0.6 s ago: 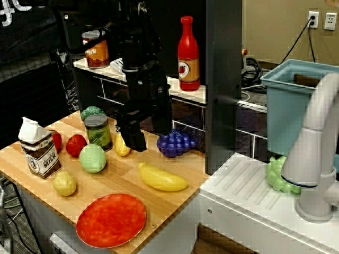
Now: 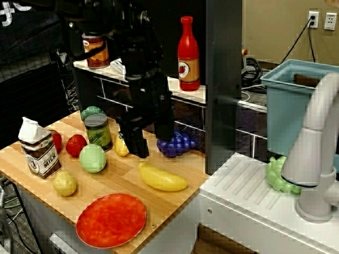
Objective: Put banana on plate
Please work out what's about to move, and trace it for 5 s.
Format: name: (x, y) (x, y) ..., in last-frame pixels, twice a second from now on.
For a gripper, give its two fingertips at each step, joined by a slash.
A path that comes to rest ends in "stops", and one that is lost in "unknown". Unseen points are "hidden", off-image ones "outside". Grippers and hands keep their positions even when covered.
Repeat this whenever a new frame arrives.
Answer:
yellow toy banana: (162, 179) (162, 179) (162, 179) (162, 179) (162, 179) (162, 179) (162, 179) (162, 179) (163, 179) (158, 173) (156, 162)
black robot gripper: (144, 157)/(166, 139) (146, 161)/(167, 143) (148, 165)/(167, 147) (146, 170)/(166, 152) (145, 176)/(164, 157) (144, 178)/(162, 159) (144, 180)/(161, 160) (145, 184)/(161, 165) (147, 190)/(162, 171) (143, 184)/(156, 165) (140, 174)/(153, 156)

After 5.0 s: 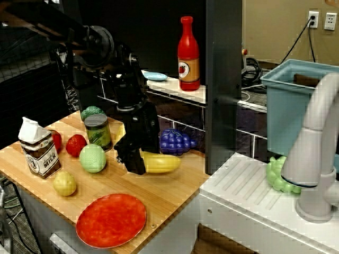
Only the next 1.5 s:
yellow toy banana: (156, 162) (120, 160) (91, 177) (76, 213)
black robot gripper: (140, 174)/(153, 156) (100, 171)/(118, 152) (68, 187)/(91, 169) (53, 223)/(79, 205)

